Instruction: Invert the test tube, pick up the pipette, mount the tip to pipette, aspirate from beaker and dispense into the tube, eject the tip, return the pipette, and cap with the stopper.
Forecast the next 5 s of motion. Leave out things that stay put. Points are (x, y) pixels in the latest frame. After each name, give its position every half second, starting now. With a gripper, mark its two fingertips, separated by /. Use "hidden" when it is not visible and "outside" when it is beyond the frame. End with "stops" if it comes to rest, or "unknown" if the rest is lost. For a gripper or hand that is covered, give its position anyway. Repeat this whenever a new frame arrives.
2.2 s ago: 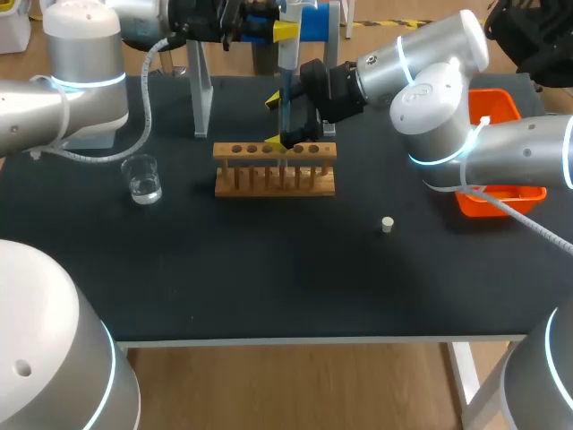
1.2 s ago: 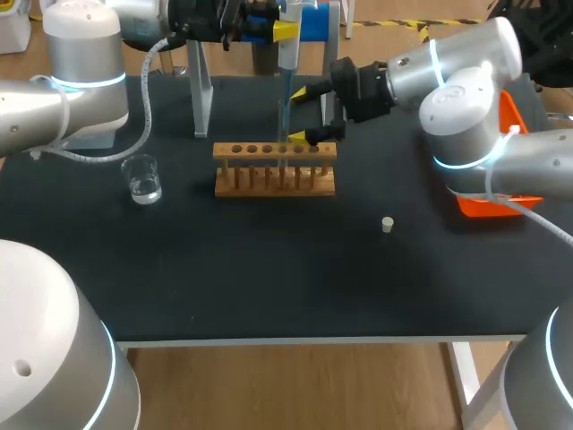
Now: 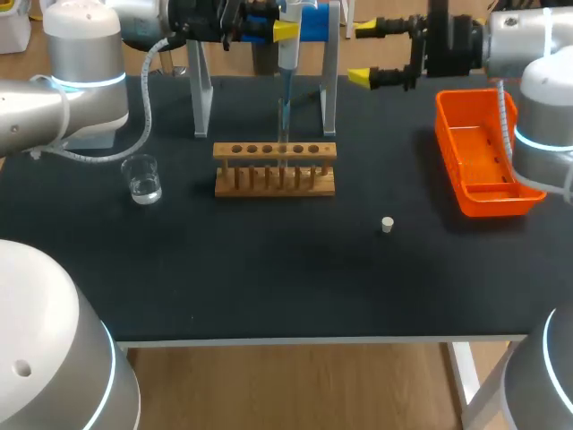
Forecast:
robot's right gripper: (345, 73)/(351, 36) (366, 37)/(369, 6) (359, 2)/outside outside outside outside outside outside outside outside outside

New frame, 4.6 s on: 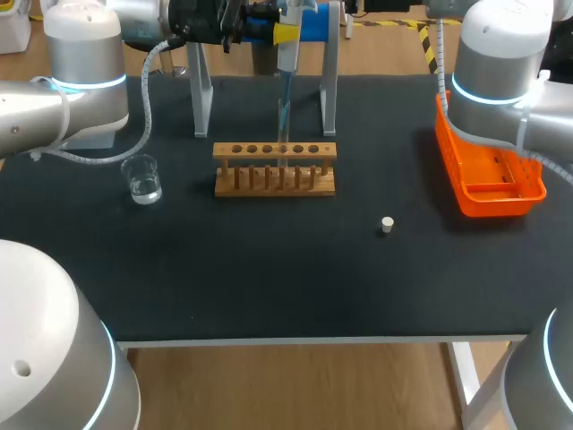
robot's right gripper: outside outside outside outside outside (361, 16)/outside (373, 82)/(378, 44) (350, 115)/(352, 78) (332, 121)/(333, 86) (312, 125)/(311, 92) (300, 127)/(298, 94)

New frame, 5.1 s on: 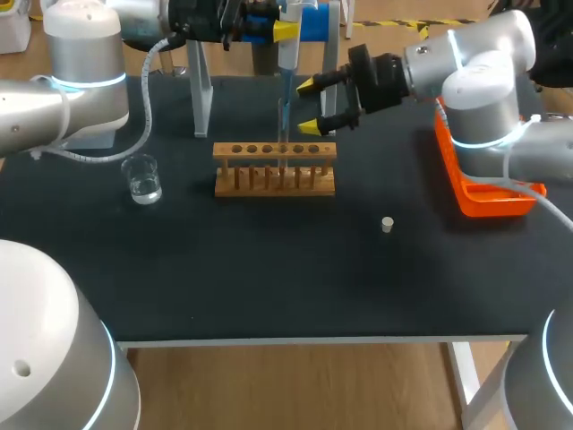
robot's right gripper: (298, 128)/(295, 96) (288, 131)/(285, 98) (279, 136)/(277, 103) (275, 141)/(275, 108) (271, 145)/(271, 113) (270, 148)/(270, 115) (267, 148)/(267, 116) stops

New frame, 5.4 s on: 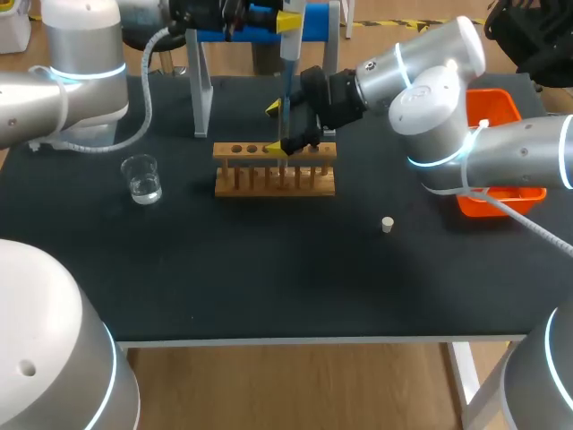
white and blue pipette with tip: (292, 32) (292, 30) (292, 28) (292, 26) (292, 23) (293, 20) (293, 15) (293, 10) (292, 4) (269, 13) (251, 60)
robot's left gripper: (305, 7)/(303, 16) (305, 4)/(303, 13) (306, 1)/(304, 12) outside/(304, 10) outside/(305, 6) outside/(307, 3) outside outside outside outside (260, 27)/(259, 37)

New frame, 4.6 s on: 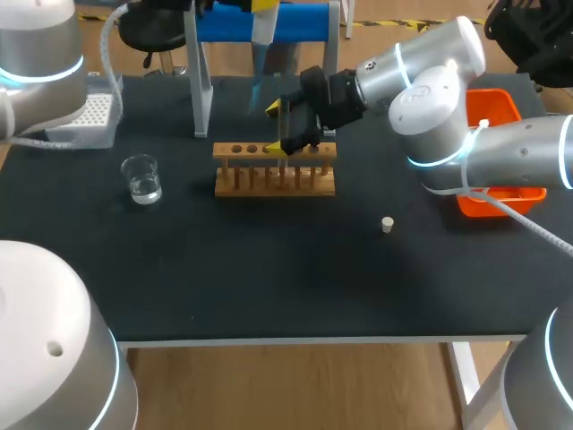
white and blue pipette with tip: (264, 15) (248, 72) (267, 100) (280, 111) (285, 110) (285, 111) (287, 111) (290, 115) stops
robot's left gripper: outside (260, 42)/(259, 52) (276, 81)/(276, 92) (292, 82)/(293, 93) (296, 82)/(296, 93) (295, 82)/(296, 93) (297, 82)/(298, 93) (301, 85)/(304, 96) stops
robot's right gripper: (265, 150)/(265, 117) (265, 150)/(265, 117) (265, 150)/(265, 117) (265, 150)/(265, 117) (268, 148)/(268, 115) (291, 147)/(291, 113) (321, 145)/(321, 106) (343, 146)/(343, 105) (340, 138)/(339, 100) (331, 144)/(329, 106) (317, 148)/(313, 108)

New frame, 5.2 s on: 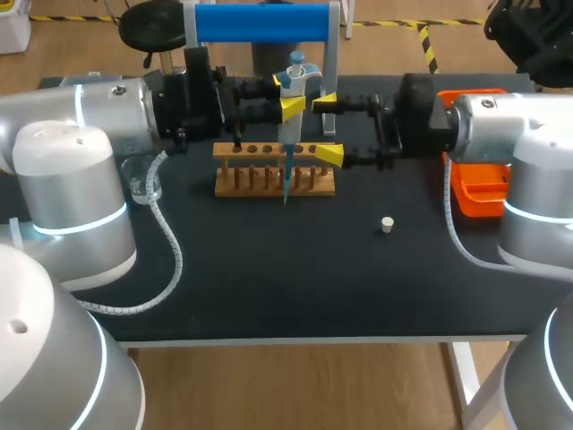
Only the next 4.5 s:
white and blue pipette with tip: (291, 116) (291, 116) (291, 116) (291, 116) (291, 116) (291, 116) (294, 116) (307, 114) (346, 103) (374, 98)
robot's left gripper: (301, 86)/(305, 97) (301, 86)/(305, 97) (301, 86)/(305, 97) (301, 86)/(305, 97) (301, 86)/(305, 97) (301, 86)/(305, 97) (302, 86)/(305, 97) (298, 74)/(309, 110) stops
robot's right gripper: (312, 148)/(308, 108) (300, 143)/(295, 106) (287, 136)/(282, 102) (279, 129)/(275, 104) (275, 125)/(271, 107) (274, 122)/(271, 110) (276, 121)/(273, 110) (286, 123)/(283, 111) (331, 110)/(327, 99) (361, 105)/(355, 95)

